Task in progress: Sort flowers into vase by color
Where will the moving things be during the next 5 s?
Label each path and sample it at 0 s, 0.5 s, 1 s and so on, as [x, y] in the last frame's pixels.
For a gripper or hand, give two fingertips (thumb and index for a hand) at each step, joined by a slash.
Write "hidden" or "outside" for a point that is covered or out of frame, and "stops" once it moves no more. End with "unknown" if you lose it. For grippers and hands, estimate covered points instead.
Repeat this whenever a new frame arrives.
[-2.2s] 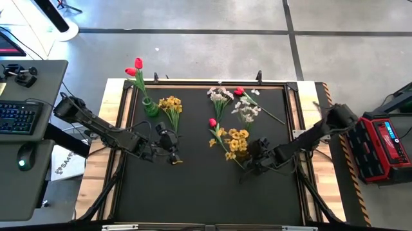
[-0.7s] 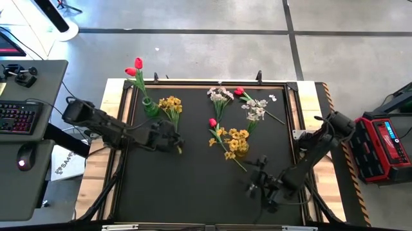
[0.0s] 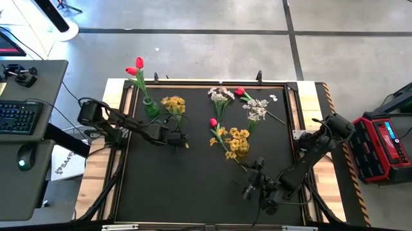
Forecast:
yellow flower bunch: [174, 114] [187, 122] [198, 141] [208, 166] [213, 175] [213, 174] [214, 173] [225, 168] [239, 159] [246, 147] [254, 135]
left gripper: [178, 139]/[176, 136] [177, 141]/[176, 138] [181, 152]/[181, 150] [192, 167]/[192, 165] [199, 174]/[199, 172] [202, 172]/[202, 170] [202, 171]/[202, 168] [199, 172]/[200, 160] [202, 171]/[200, 157] stops
right gripper: [232, 181]/[241, 164] [229, 178]/[238, 162] [219, 188]/[220, 169] [215, 187]/[215, 166] [213, 185]/[213, 165] [208, 181]/[208, 166] [210, 173]/[210, 170] [221, 173]/[221, 171] [237, 167]/[237, 165] [243, 157]/[244, 155] [249, 147]/[250, 145]

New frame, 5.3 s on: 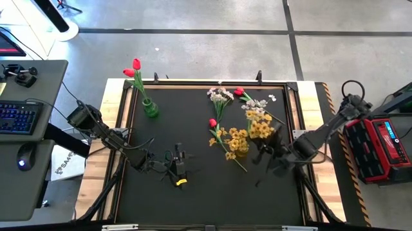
yellow flower bunch: [258, 128] [254, 130] [249, 133] [245, 135] [246, 135] stops
white flower bunch: [255, 113] [252, 114] [248, 115] [245, 116] [246, 116] [246, 116] [247, 116] [247, 116] [247, 116] [247, 116] hidden
yellow flower bunch: [233, 142] [236, 148] [239, 154] [241, 160] stops
left gripper: [200, 170]/[196, 156] [200, 170]/[196, 156] [200, 170]/[196, 155] [200, 169]/[196, 155] [195, 158]/[191, 145] [191, 148]/[186, 134] [193, 138]/[189, 127] [199, 140]/[195, 129] [207, 138]/[204, 127] [215, 133]/[211, 123] [215, 132]/[213, 125]
right gripper: [253, 141]/[254, 139] [251, 143]/[253, 140] [250, 145]/[251, 141] [248, 148]/[250, 142] [230, 141]/[229, 132] [212, 134]/[208, 123] [205, 124]/[200, 117] [214, 121]/[209, 112] [222, 122]/[221, 109] [224, 125]/[227, 109] [224, 126]/[227, 111]

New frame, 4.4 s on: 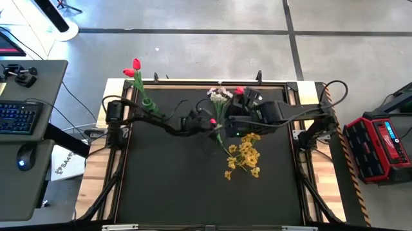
red tulip: [222, 141] [222, 141] [222, 141] [206, 139] [195, 138] [195, 138] [189, 132] [178, 126] [174, 123] [165, 123] [160, 126]
left gripper: [214, 133]/[211, 123] [215, 132]/[213, 124] [215, 130]/[214, 126] [205, 127]/[203, 122] [196, 132]/[194, 123] [193, 141]/[191, 132] [187, 136]/[186, 133] [178, 126]/[176, 124] [174, 126]/[173, 124] [165, 126]/[164, 124] [160, 130]/[158, 128]
right gripper: [224, 124]/[227, 109] [224, 126]/[227, 110] [224, 126]/[227, 111] [225, 126]/[227, 111] [226, 129]/[229, 114] [228, 133]/[230, 118] [227, 133]/[230, 118] [217, 132]/[219, 117] [187, 129]/[186, 117] [174, 134]/[173, 120] [171, 127]/[170, 116]

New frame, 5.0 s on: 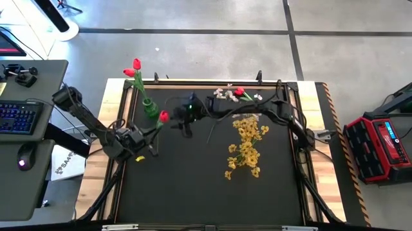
red tulip: [160, 126] [159, 129] [164, 124] [171, 117] [171, 107] [174, 104] [177, 105] [180, 106] [183, 105] [180, 105] [180, 106]
left gripper: [160, 130]/[158, 128] [159, 132]/[157, 130] [165, 128]/[163, 126] [173, 121]/[171, 119] [174, 112]/[173, 110] [179, 110]/[178, 107] [182, 111]/[180, 107] [184, 114]/[180, 107] [187, 116]/[183, 110] stops
right gripper: [171, 127]/[170, 116] [177, 114]/[176, 107] [187, 111]/[187, 106] [199, 110]/[199, 106] [187, 119]/[186, 112] [181, 123]/[181, 116] [182, 124]/[182, 119] [183, 124]/[184, 123] stops

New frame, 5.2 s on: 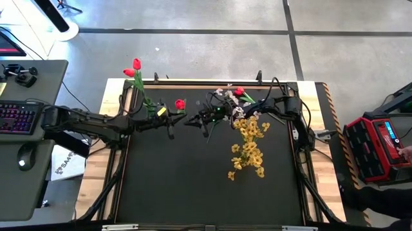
red tulip: [181, 107] [163, 105] [148, 96] [141, 88] [140, 85] [139, 82] stops
white flower bunch: [243, 116] [243, 116] [243, 116] [243, 116] [243, 116] [243, 116] [243, 116] [245, 116] [247, 116] [251, 116] [255, 116]
left gripper: [187, 115]/[186, 113] [166, 110]/[164, 108] [148, 99]/[146, 97] [140, 90]/[137, 89] [138, 86]/[133, 85] [137, 84]/[129, 81] [148, 100]/[139, 94] [167, 128]/[159, 116] [183, 143]/[177, 129] [196, 138]/[191, 126] [209, 134]/[206, 123]
right gripper: [183, 124]/[184, 123] [187, 123]/[187, 116] [186, 124]/[187, 116] [186, 124]/[187, 117] [186, 124]/[187, 117] [186, 124]/[187, 117] [192, 117]/[193, 109] [201, 105]/[204, 96] [214, 100]/[217, 90] [231, 105]/[235, 95] [248, 110]/[254, 101]
human hand: [399, 153]/[397, 148] [399, 153]/[397, 148] [396, 174]/[397, 169] outside outside outside outside outside outside outside outside

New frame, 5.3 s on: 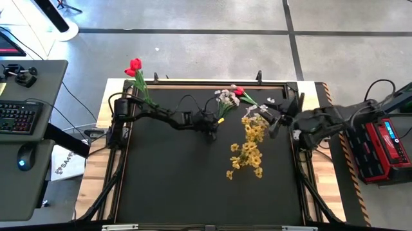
pale pink flower bunch: [225, 105] [221, 105] [219, 104] [219, 104] [219, 104] [220, 104] [222, 106] [216, 99] [203, 97] [195, 116] [202, 119]
left gripper: [217, 132]/[214, 122] [204, 127]/[203, 122] [193, 123]/[193, 121] [191, 123]/[190, 119] [201, 129]/[197, 119] [204, 123]/[202, 119] [203, 121]/[201, 119] [197, 116]/[195, 113] [186, 115]/[185, 113] [181, 127]/[180, 124] [186, 128]/[185, 126]
right gripper: [259, 114]/[265, 104] [242, 126]/[245, 114] [227, 133]/[228, 120] [221, 124]/[227, 110] [229, 132]/[233, 119] [232, 137]/[235, 124] [230, 133]/[233, 121] [220, 130]/[222, 118] [206, 128]/[206, 115] [201, 121]/[198, 109] [200, 117]/[198, 106]

